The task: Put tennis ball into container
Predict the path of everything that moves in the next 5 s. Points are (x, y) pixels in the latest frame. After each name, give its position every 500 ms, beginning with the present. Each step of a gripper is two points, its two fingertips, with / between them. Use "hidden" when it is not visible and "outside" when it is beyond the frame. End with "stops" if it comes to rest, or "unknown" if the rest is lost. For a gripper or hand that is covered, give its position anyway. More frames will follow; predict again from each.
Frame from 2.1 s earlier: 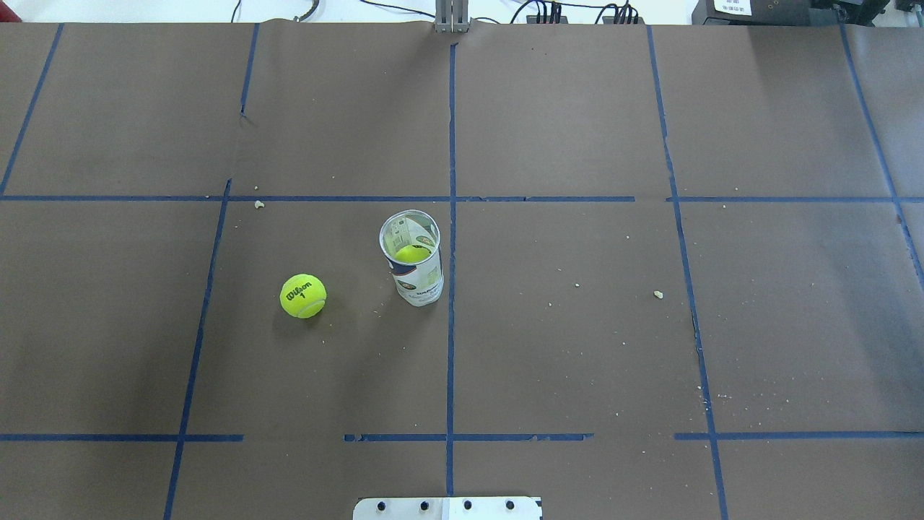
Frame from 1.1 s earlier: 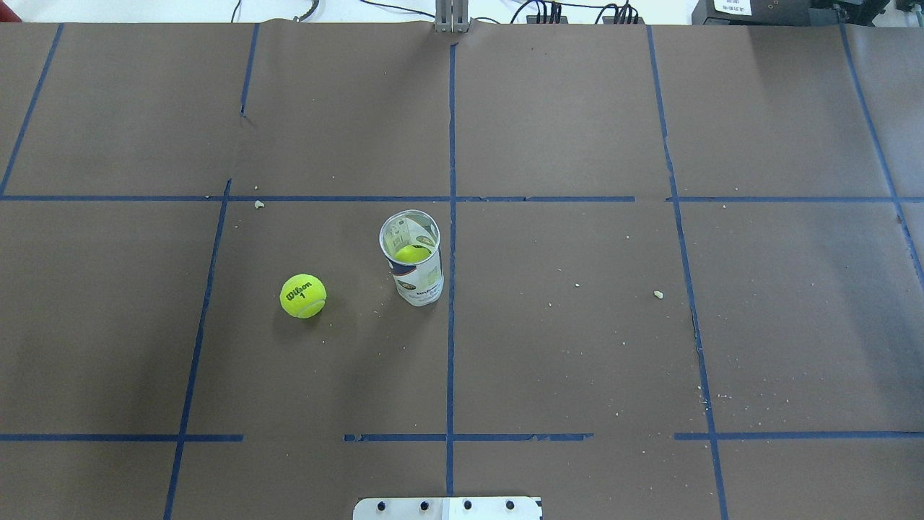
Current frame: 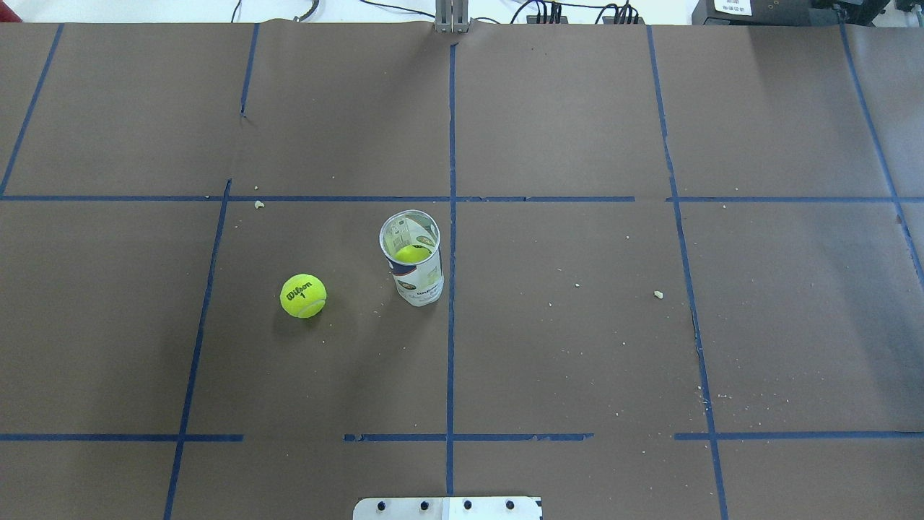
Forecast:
yellow tennis ball: (303, 296) (303, 296) (303, 296) (303, 296) (304, 294) (304, 290) (305, 284) (313, 246) (377, 218) (397, 215) (404, 219)
robot's left gripper: outside/(2, 173) (174, 219)/(232, 210) (251, 274)/(308, 260) (270, 293)/(325, 281) (277, 301)/(330, 289) (281, 304)/(327, 294) (288, 290)/(327, 282) (302, 253)/(347, 233) (369, 232)/(408, 201) (383, 236)/(420, 204) (388, 238)/(425, 207)

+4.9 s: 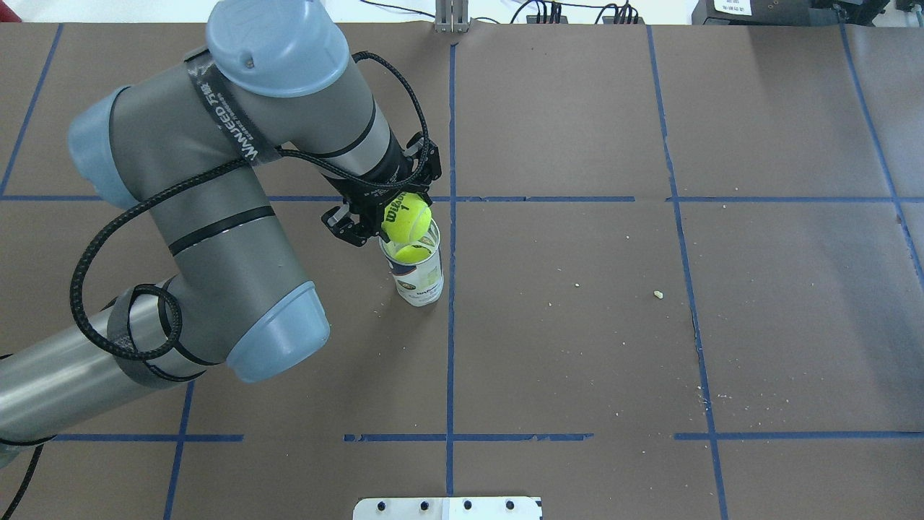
yellow tennis ball: (404, 218) (405, 222) (406, 228) (409, 237) stops
robot's left gripper: (387, 237)/(424, 206) (388, 243)/(425, 212) (386, 245)/(423, 214) (380, 248)/(427, 208) (312, 210)/(374, 177) (91, 142)/(160, 139) outside outside outside outside outside

